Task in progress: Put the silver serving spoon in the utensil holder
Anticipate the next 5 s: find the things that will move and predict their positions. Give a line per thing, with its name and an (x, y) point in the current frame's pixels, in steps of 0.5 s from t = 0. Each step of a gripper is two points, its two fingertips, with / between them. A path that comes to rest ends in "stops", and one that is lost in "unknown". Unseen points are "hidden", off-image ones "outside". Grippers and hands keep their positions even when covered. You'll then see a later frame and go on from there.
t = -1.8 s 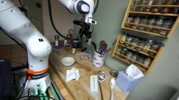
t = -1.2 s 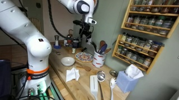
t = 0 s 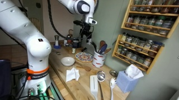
gripper: (87, 43)/(82, 40) (90, 49)/(85, 46) (94, 58)/(89, 55) (93, 64)/(91, 61) (93, 64)/(91, 61) (100, 66)/(96, 63) (101, 72)/(96, 66) (102, 73)/(97, 66) (102, 74)/(98, 68) (100, 75)/(99, 73) (100, 74)/(99, 73)

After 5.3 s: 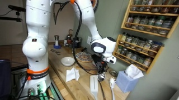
silver serving spoon with wooden handle: (101, 84) (102, 84) (102, 83) (103, 82) (101, 80) (98, 76) (94, 66) (93, 52) (94, 41) (94, 39) (95, 32)
gripper: (100, 73)/(100, 73) (100, 72)/(100, 72) (100, 71)/(100, 70) (100, 69)/(100, 68) (99, 65)/(98, 65) (95, 58)/(95, 58) (91, 49)/(91, 49) (91, 34)/(91, 34) (96, 24)/(96, 24) (96, 23)/(96, 22) (97, 14)/(97, 13)

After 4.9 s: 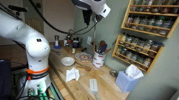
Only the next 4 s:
silver serving spoon with wooden handle: (95, 33) (99, 28) (101, 35) (101, 41) (100, 47) (97, 51) stops
gripper: (97, 15)/(97, 14) (102, 9)/(102, 8) (107, 16)/(107, 15) (106, 25)/(106, 24) (104, 31)/(104, 30) (101, 35)/(101, 35) (101, 37)/(101, 34) (103, 39)/(102, 31) (99, 45)/(97, 37)

